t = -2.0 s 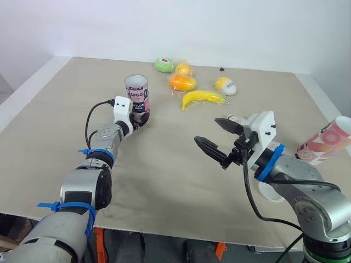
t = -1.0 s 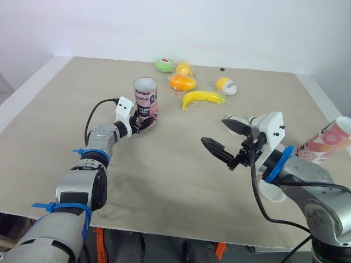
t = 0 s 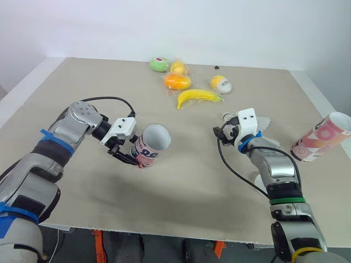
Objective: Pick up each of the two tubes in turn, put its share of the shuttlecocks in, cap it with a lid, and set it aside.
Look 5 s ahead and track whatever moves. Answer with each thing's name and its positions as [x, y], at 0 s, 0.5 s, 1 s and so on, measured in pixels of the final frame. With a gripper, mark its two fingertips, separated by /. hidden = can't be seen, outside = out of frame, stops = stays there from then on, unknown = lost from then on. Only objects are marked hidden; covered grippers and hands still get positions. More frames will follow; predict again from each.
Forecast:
pink shuttlecock tube: [150, 146] [151, 148] [154, 149] [157, 148] [159, 148] stops
white shuttlecock: [233, 122] [219, 108] [193, 113] [165, 136] hidden hidden hidden hidden hidden hidden hidden
white shuttlecock: [267, 145] hidden hidden [273, 149] [276, 150] [276, 151] [276, 151] [278, 151] [230, 136] [183, 121] [162, 139]
white shuttlecock: [258, 123] hidden hidden hidden hidden [269, 129] [269, 129] [270, 129] hidden hidden hidden
white round plastic lid: [268, 186] [271, 188] [274, 190] [276, 191] [278, 192] [278, 192] [279, 192] [280, 193] [282, 194] stops
left gripper: [140, 164]/[146, 145] [142, 167]/[147, 148] [145, 167]/[150, 148] [146, 167]/[152, 148] [149, 167]/[154, 148] [150, 168]/[154, 148] stops
right gripper: [213, 128]/[230, 118] [214, 116]/[221, 112] [197, 123]/[200, 117] [175, 148]/[174, 136] [205, 149]/[212, 127] [258, 153]/[279, 147] [261, 157]/[281, 153] [260, 152]/[277, 150] [221, 143]/[231, 138] [183, 133]/[185, 127] [174, 154]/[171, 125]

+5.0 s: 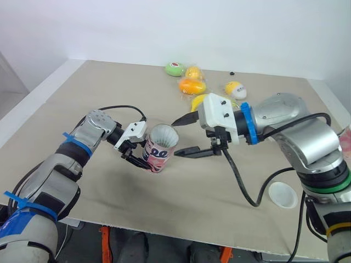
pink shuttlecock tube: [160, 149] [159, 150] [159, 150] [160, 150] [160, 150] [161, 150] [165, 151] [176, 156] [188, 159] [193, 161] [202, 163]
white shuttlecock: hidden [273, 129] [273, 129] [273, 129] [224, 117] [183, 118] [176, 131] [180, 143] [191, 149] [197, 149] [204, 152]
left gripper: [152, 168]/[156, 149] [152, 169]/[156, 150] [152, 169]/[156, 150] [152, 169]/[156, 150] [153, 169]/[157, 150] [154, 169]/[157, 150] [158, 171]/[162, 152] [168, 176]/[172, 156] [179, 180]/[183, 160] [184, 182]/[189, 162] [195, 184]/[198, 164]
right gripper: [174, 154]/[171, 125] [240, 135]/[259, 120] [251, 136]/[269, 125] [260, 133]/[270, 126] [220, 123]/[224, 119] [183, 127]/[186, 122] [181, 135]/[183, 129] [194, 134]/[193, 124] [189, 147]/[189, 143] [194, 136]/[193, 133] [234, 148]/[235, 138]

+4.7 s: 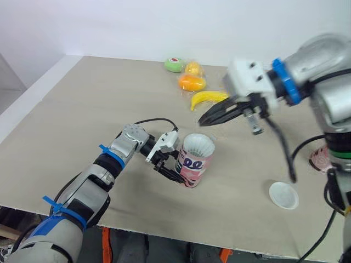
pink shuttlecock tube: [194, 161] [207, 165] [215, 166] [214, 166] [214, 166] [214, 167] [214, 167] [216, 167] stops
white shuttlecock: [197, 149] [209, 154] [217, 156] [217, 156] [217, 156] [217, 157] [217, 157] hidden hidden hidden hidden
white round plastic lid: [284, 196] [285, 196] [286, 196] [274, 186] [259, 170] [233, 141] [224, 149] [223, 154] [222, 150] [224, 151] [226, 154]
left gripper: [185, 181]/[190, 162] [202, 186]/[203, 166] [210, 187]/[211, 167] [208, 187]/[210, 167] [207, 187]/[210, 167] stops
right gripper: [199, 124]/[199, 121] [258, 163]/[260, 149] [281, 192]/[285, 175] [271, 178]/[274, 168] [255, 158]/[257, 154] [225, 128]/[224, 123] [215, 138]/[214, 134] [211, 144]/[210, 139] [211, 138]/[210, 133] [213, 139]/[211, 135] [215, 142]/[213, 139]

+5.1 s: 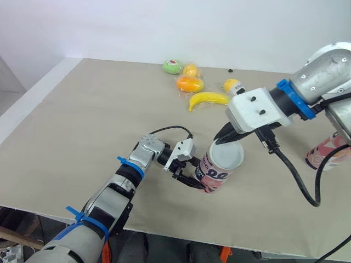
white round plastic lid: [227, 155] [224, 152] [224, 153] [225, 153] [226, 154] [224, 154] [223, 153] [222, 153] [222, 153] [221, 153] [219, 154]
left gripper: [205, 188]/[211, 168] [205, 188]/[210, 168] [205, 188]/[210, 168] [205, 188]/[210, 168] [205, 188]/[210, 168] [206, 188]/[210, 168] [205, 187]/[210, 168] [205, 188]/[209, 168] [205, 188]/[209, 168] [205, 189]/[209, 168] [200, 190]/[204, 164]
right gripper: [216, 144]/[213, 140] [212, 141]/[211, 138] [212, 141]/[211, 138] [213, 142]/[212, 138] [215, 143]/[213, 139] [214, 148]/[209, 139] [213, 154]/[201, 127] [213, 146]/[203, 121] [213, 135]/[208, 119] [225, 138]/[224, 119] [238, 168]/[245, 139]

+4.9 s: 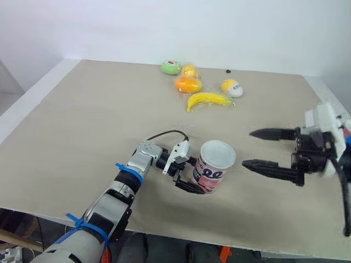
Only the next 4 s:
pink shuttlecock tube: [213, 167] [214, 167] [212, 167] [212, 163] [218, 156] [295, 134] stops
white round plastic lid: [218, 154] [221, 154] [217, 155] [219, 146] [227, 138] [310, 118] stops
left gripper: [206, 193]/[209, 166] [178, 181]/[182, 157] [174, 174]/[179, 149] [176, 175]/[182, 149] [179, 175]/[185, 149] [208, 147]/[207, 122] [202, 146]/[200, 122] [196, 145]/[193, 123] [191, 144]/[187, 123]
right gripper: [242, 163]/[249, 134] [221, 187]/[231, 162] [207, 189]/[218, 166] [197, 180]/[212, 161] [202, 168]/[219, 155] [276, 139]/[296, 131] [271, 156]/[291, 147] [267, 172]/[286, 163] [263, 186]/[282, 176]

